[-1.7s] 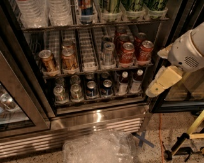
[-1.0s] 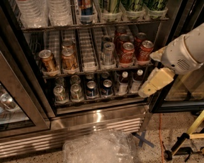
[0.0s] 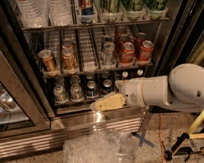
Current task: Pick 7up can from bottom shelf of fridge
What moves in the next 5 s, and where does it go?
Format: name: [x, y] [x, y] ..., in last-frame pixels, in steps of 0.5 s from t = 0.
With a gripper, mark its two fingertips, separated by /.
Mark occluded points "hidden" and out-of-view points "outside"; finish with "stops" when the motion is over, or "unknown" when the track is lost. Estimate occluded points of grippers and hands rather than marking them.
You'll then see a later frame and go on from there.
robot gripper: [92, 107]/[116, 82] [90, 104]/[115, 81] [84, 110]/[111, 89] [78, 121]/[107, 103] [75, 128]/[106, 111] [74, 131]/[106, 116] [64, 128]/[98, 111] [49, 122]/[86, 104] [36, 118]/[75, 99] [23, 117]/[64, 96] [11, 117]/[55, 95]

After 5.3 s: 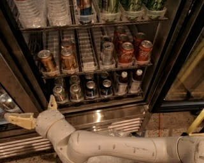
robot gripper: [5, 116]/[52, 96] [12, 115]/[59, 98] [17, 115]/[62, 100] [20, 115]/[64, 101] [26, 116]/[67, 102] [34, 115]/[71, 100] [37, 113]/[73, 100] [42, 113]/[75, 103] [49, 111]/[74, 104] [53, 109]/[75, 103] [55, 106]/[76, 102]

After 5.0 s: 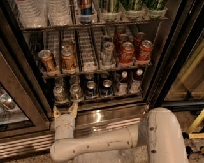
robot gripper: [55, 106]/[76, 102] [54, 103]/[75, 98] [53, 100]/[73, 95] [53, 96]/[70, 92] [52, 93]/[68, 90] [53, 93]/[67, 90] [53, 93]/[66, 90] [51, 93]/[66, 89] [49, 92]/[65, 87] [49, 92]/[65, 87] [53, 96]/[69, 89]

